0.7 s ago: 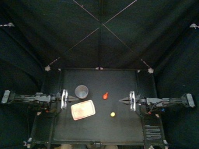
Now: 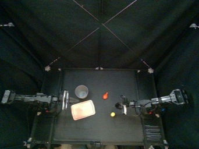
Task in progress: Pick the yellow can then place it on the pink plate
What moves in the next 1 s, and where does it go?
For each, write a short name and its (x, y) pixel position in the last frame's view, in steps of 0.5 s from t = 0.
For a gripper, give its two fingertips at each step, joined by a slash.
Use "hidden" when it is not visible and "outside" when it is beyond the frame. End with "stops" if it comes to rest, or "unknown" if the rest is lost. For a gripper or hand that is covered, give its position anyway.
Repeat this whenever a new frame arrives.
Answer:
right gripper: (115, 107)/(115, 105) (112, 110)/(113, 102) (112, 115)/(111, 107)

